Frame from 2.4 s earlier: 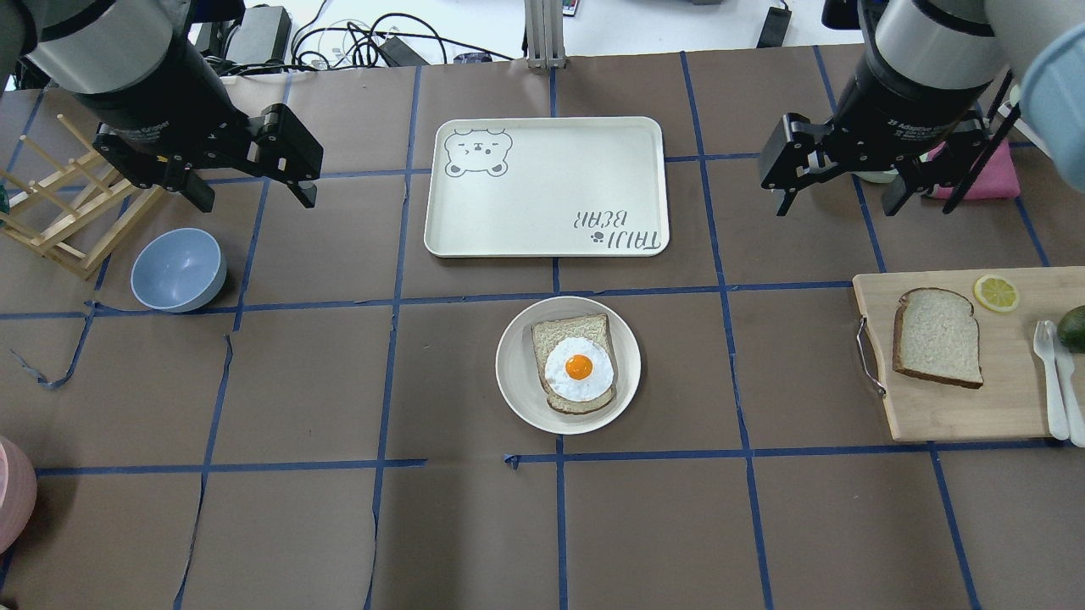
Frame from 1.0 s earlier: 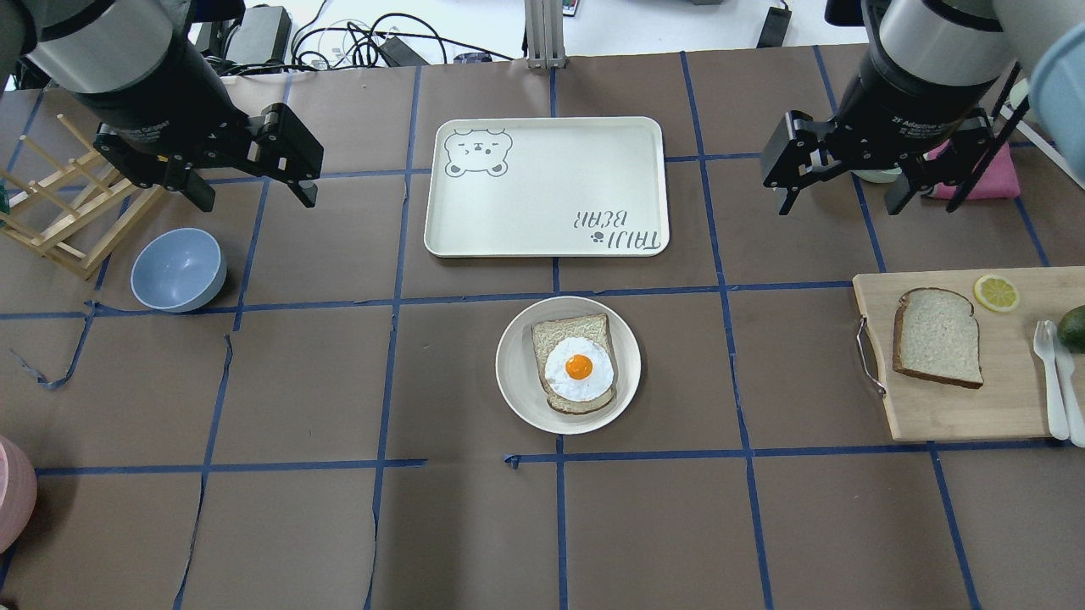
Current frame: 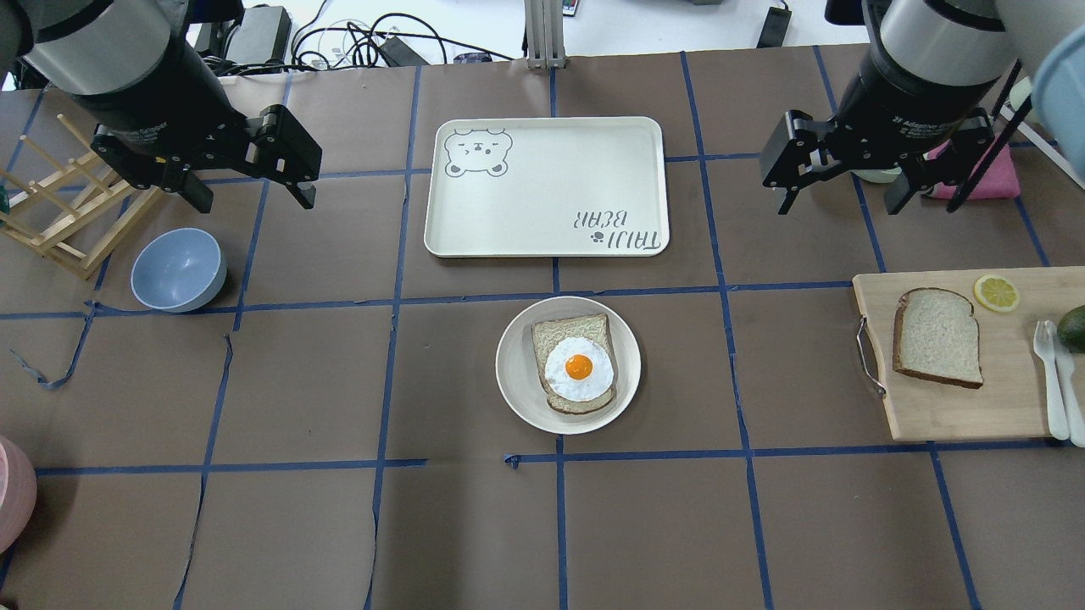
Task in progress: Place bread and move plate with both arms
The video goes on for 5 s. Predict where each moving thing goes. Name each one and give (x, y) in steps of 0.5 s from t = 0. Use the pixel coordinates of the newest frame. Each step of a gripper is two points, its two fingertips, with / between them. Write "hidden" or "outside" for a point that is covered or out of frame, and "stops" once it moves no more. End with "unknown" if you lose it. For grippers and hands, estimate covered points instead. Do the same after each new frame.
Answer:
robot's right gripper: (784, 206)/(884, 206) (784, 211)/(883, 211) (784, 215)/(877, 214) (848, 225)/(938, 226) (887, 246)/(952, 253) (887, 275)/(938, 283) (894, 290)/(937, 298) (891, 292)/(934, 301) (890, 297)/(931, 306) (897, 302)/(929, 310) (912, 305)/(915, 305)

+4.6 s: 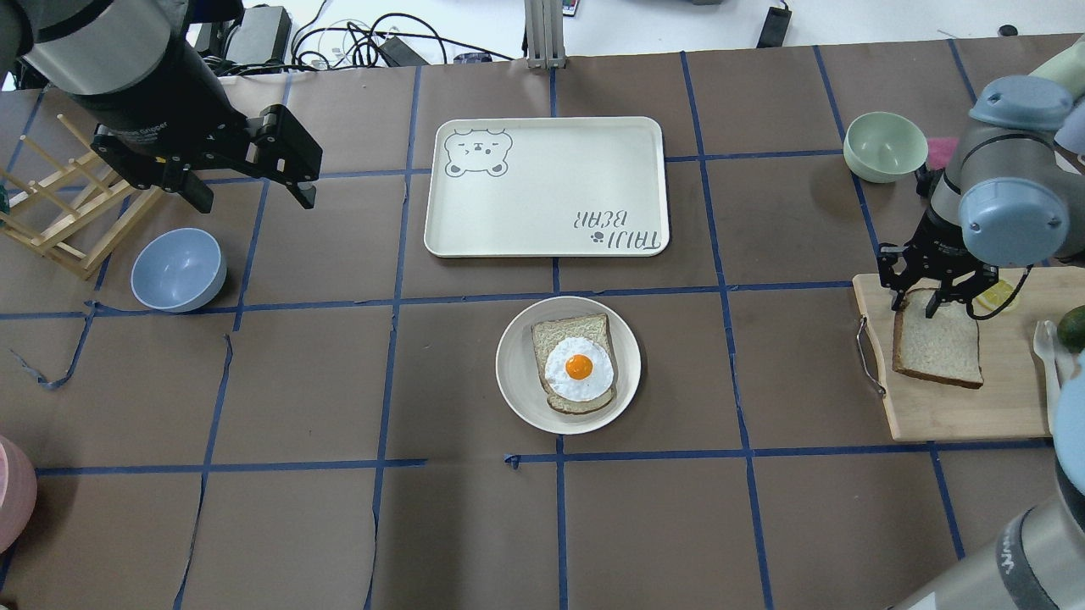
plain bread slice: (938, 337) (943, 339) (946, 342) (922, 324) (814, 306) (687, 331) (632, 353) (591, 369) stops
robot's left gripper: (214, 206)/(308, 201) (214, 206)/(308, 201) (215, 206)/(308, 200) (214, 206)/(308, 200) (214, 206)/(308, 200) (214, 206)/(308, 200) (213, 206)/(307, 200) (212, 208)/(306, 201) (213, 215)/(307, 209) (213, 215)/(306, 210) (237, 230)/(323, 226)
robot's right gripper: (900, 303)/(926, 310) (914, 304)/(917, 305) (920, 303)/(923, 304) (909, 279)/(912, 279) (787, 259)/(790, 260) (652, 290)/(654, 290) (585, 319)/(587, 320) (579, 326)/(581, 327) (565, 325)/(569, 326) (548, 279)/(598, 297) (613, 215)/(684, 226)

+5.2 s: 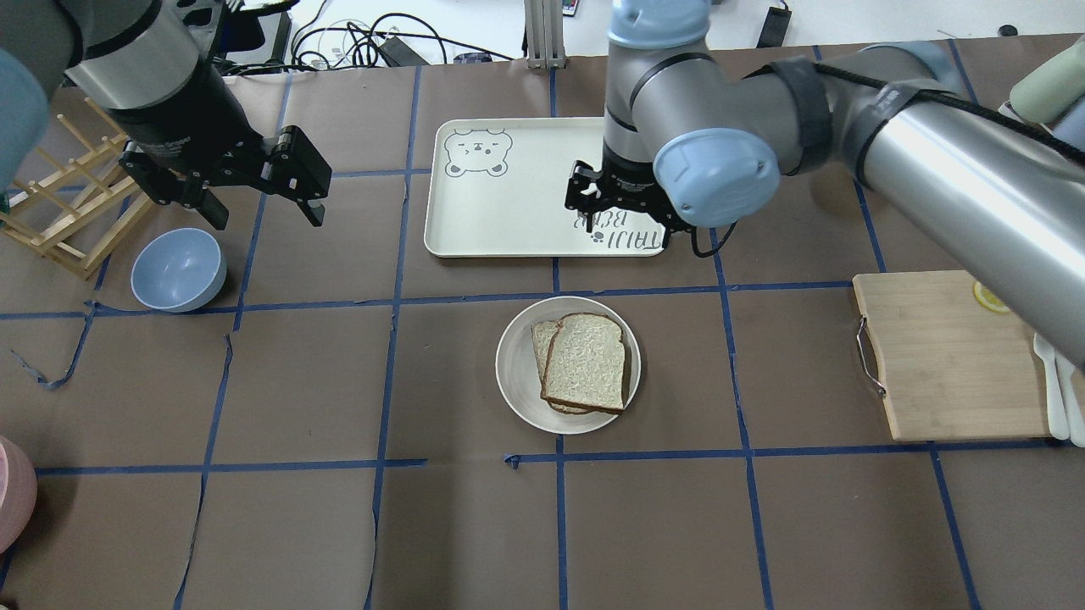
plain bread slice: (587, 363) (587, 363) (587, 363) (587, 363) (587, 363) (590, 361) (597, 350) (609, 330) (609, 291) (593, 224) (581, 182)
round white plate: (568, 364) (568, 364) (568, 364) (568, 364) (568, 364) (571, 363) (575, 355) (583, 335) (583, 294) (566, 225) (556, 180)
bread slice with fried egg: (575, 363) (575, 363) (575, 363) (575, 363) (575, 363) (577, 362) (579, 353) (586, 334) (585, 294) (568, 225) (559, 182)
robot's left gripper: (255, 244)/(338, 239) (319, 281)/(389, 276) (416, 328)/(478, 308) (468, 352)/(527, 329) (476, 366)/(529, 347) (488, 377)/(521, 365) (509, 373)/(513, 371) (513, 355)/(515, 354) (514, 317)/(517, 316) (499, 238)/(500, 237) (492, 190)/(494, 189)
robot's right gripper: (638, 202)/(712, 203) (689, 220)/(771, 208) (732, 224)/(818, 214) (739, 219)/(828, 208) (741, 213)/(830, 202) (741, 204)/(830, 194) (741, 204)/(831, 194) (741, 202)/(831, 192) (741, 202)/(831, 192) (743, 203)/(833, 193) (752, 204)/(843, 192)

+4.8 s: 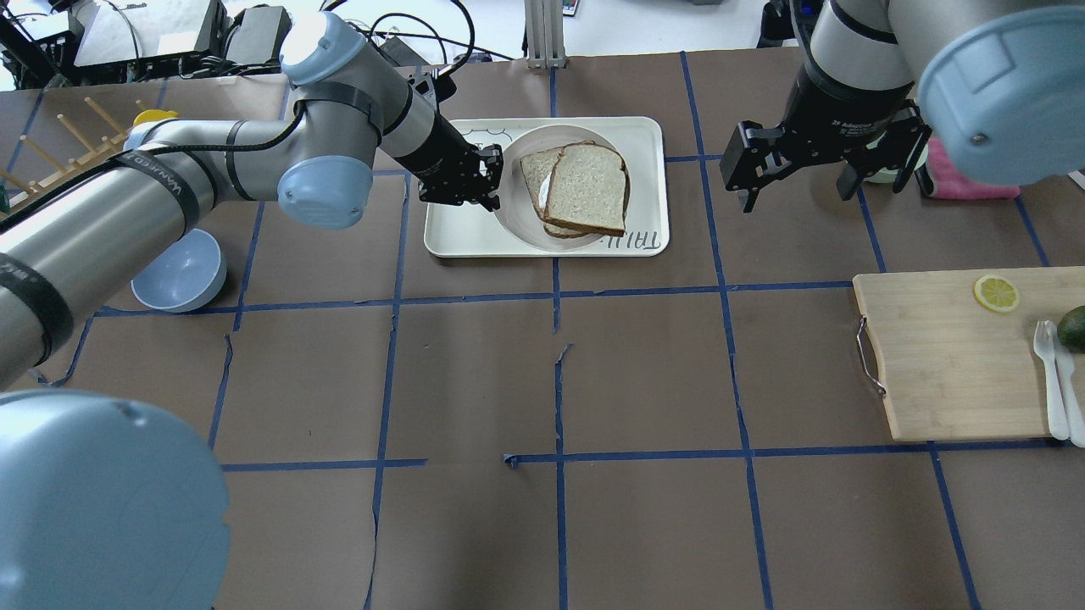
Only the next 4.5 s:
robot's left gripper: (496, 206)/(498, 205) (491, 185)/(493, 184) (491, 193)/(492, 192) (476, 192)/(491, 184) (425, 174)/(478, 146) (399, 176)/(462, 144) (324, 229)/(402, 207) (288, 189)/(371, 183) (259, 181)/(346, 180) (242, 174)/(331, 174)

